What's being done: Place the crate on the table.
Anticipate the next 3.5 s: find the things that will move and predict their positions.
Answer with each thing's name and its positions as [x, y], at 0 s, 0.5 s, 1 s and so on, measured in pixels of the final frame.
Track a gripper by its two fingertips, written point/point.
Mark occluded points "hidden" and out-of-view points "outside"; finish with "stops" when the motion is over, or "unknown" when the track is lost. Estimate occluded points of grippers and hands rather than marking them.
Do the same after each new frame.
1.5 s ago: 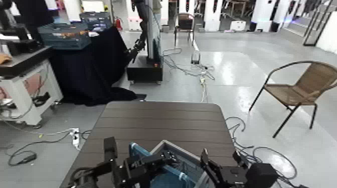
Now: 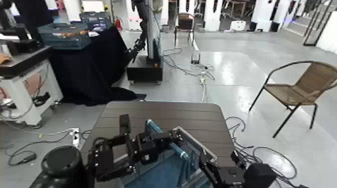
robot's left gripper: [182, 139]/[182, 138] [182, 134]/[182, 133] [183, 139]/[183, 138] [180, 142]/[181, 133] [165, 142]/[168, 127] [131, 134]/[143, 125] [108, 132]/[128, 130] [98, 144]/[127, 148]

